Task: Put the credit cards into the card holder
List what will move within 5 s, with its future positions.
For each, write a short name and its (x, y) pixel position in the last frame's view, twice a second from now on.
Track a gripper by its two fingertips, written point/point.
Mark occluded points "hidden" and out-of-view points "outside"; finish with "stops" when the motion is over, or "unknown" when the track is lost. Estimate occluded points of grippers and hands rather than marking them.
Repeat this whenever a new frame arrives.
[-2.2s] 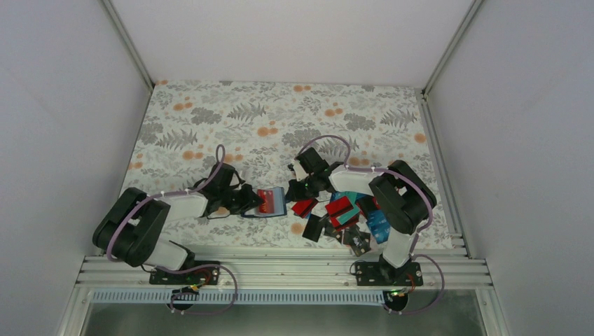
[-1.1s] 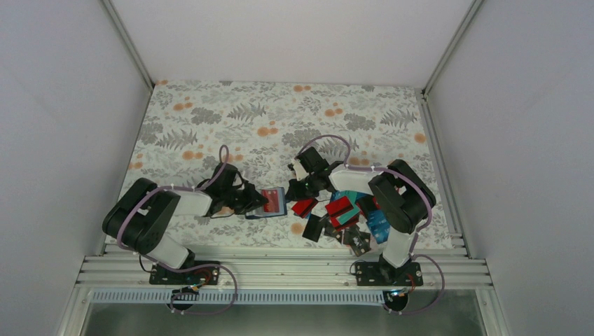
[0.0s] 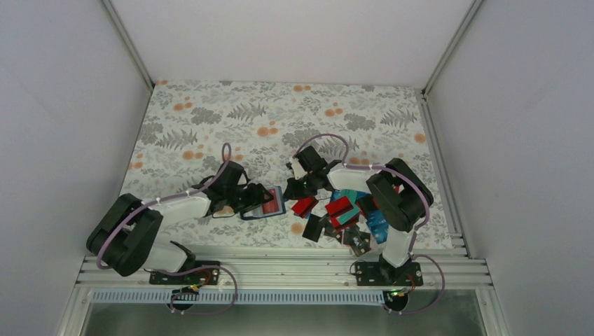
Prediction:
red credit card: (270, 200) (269, 200) (269, 200) (269, 200) (270, 199) (272, 199) (271, 199) (270, 199) (265, 199) (257, 202) (253, 203)
robot's left gripper: (260, 204)/(273, 198) (252, 201)/(266, 196) (255, 200)/(260, 199) (259, 201)/(261, 201) (261, 201)/(262, 201) (263, 200)/(263, 200) (263, 200)/(263, 200) (260, 200)/(260, 200) (252, 189)/(252, 189) (244, 189)/(245, 189) (241, 190)/(241, 190)
robot's right gripper: (285, 196)/(286, 196) (285, 196)/(286, 196) (284, 195)/(286, 194) (283, 193)/(291, 192) (274, 189)/(282, 188) (274, 197)/(282, 197) (273, 198)/(280, 197) (269, 199)/(276, 199) (261, 198)/(267, 197) (244, 203)/(253, 201) (242, 205)/(251, 203)

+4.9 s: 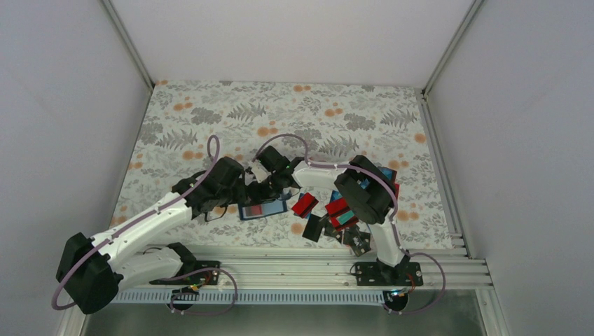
robot's left gripper: (241, 190)/(241, 190) (244, 186)/(245, 186) (268, 180)/(274, 181) (312, 184)/(325, 196) (334, 198)/(339, 205) (330, 206)/(330, 206) stops
robot's right gripper: (242, 205)/(251, 204) (244, 198)/(254, 196) (292, 192)/(308, 191) (339, 187)/(366, 198) (355, 188)/(378, 205) (349, 190)/(370, 207) (347, 189)/(368, 206) (344, 193)/(361, 207) (342, 197)/(357, 209) (341, 200)/(352, 209) (342, 203)/(347, 208)

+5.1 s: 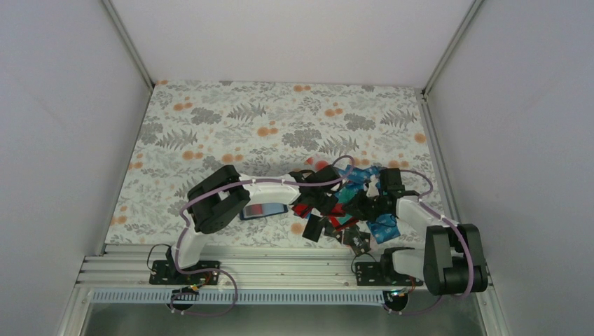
red card with black stripe: (342, 209) (340, 197) (336, 166) (339, 139) (338, 120) (332, 116) (330, 114) (329, 113) (304, 140) (280, 168) (262, 189)
robot's left gripper: (330, 204)/(331, 204) (324, 196)/(325, 197) (304, 149)/(317, 150) (308, 132)/(322, 131) (320, 122)/(329, 123) (325, 121)/(330, 122) (328, 122)/(330, 122) (328, 119)/(328, 119) (295, 145)/(295, 145) (264, 182)/(264, 182) (259, 195)/(260, 195)
robot's right gripper: (342, 208)/(344, 210) (339, 203)/(340, 203) (345, 168)/(345, 168) (352, 137)/(352, 138) (347, 127)/(346, 127) (341, 123)/(341, 124) (341, 122)/(340, 123) (339, 112)/(337, 121) (322, 124)/(332, 132) (288, 166)/(301, 168) (273, 189)/(288, 190)

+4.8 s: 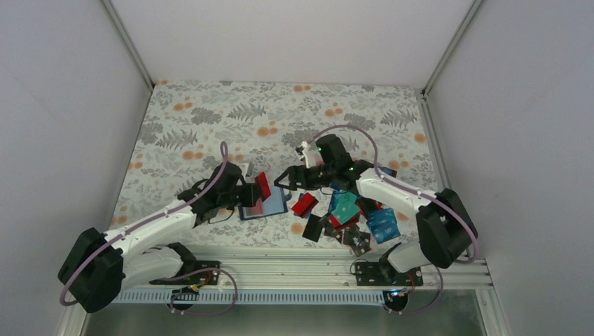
red card with black stripe: (263, 187) (261, 193) (261, 196) (263, 199) (265, 201) (266, 203) (270, 204) (272, 205) stops
robot's left gripper: (261, 191)/(261, 191) (259, 198)/(260, 198) (259, 201)/(260, 201) (261, 205)/(261, 205) (264, 207)/(264, 207) (265, 209)/(266, 209) (267, 210)/(267, 209) stops
robot's right gripper: (275, 183)/(289, 184) (270, 196)/(285, 196) (270, 201)/(285, 201) stops

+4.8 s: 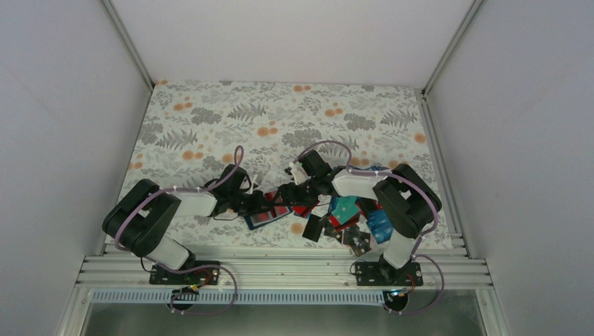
robot's left gripper: (272, 208)/(272, 208) (267, 210)/(272, 209) (261, 212)/(271, 209) (257, 210)/(264, 209) (260, 211)/(260, 211) (263, 210)/(264, 210) (267, 208)/(267, 208) (262, 208)/(263, 208) (264, 210)/(265, 210) stops

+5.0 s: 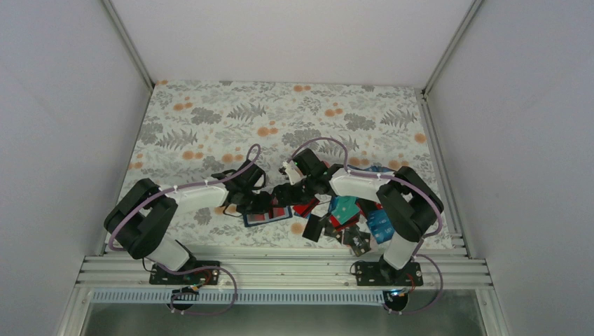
red card with black stripe: (277, 205) (277, 205) (278, 205) (266, 204) (259, 208) stops
robot's left gripper: (267, 210)/(268, 210) (268, 210)/(269, 210) (268, 210)/(269, 210) (259, 201)/(260, 201) (236, 195)/(237, 195) (233, 188)/(234, 188) (274, 186)/(279, 187) (285, 187)/(290, 188) (283, 193)/(287, 195) stops
robot's right gripper: (267, 205)/(283, 204) (269, 206)/(286, 204) (267, 207)/(283, 206) (257, 204)/(272, 203) (233, 213)/(248, 210) (231, 207)/(247, 202) (298, 181)/(321, 182) (330, 191)/(356, 198) (337, 197)/(359, 205) stops

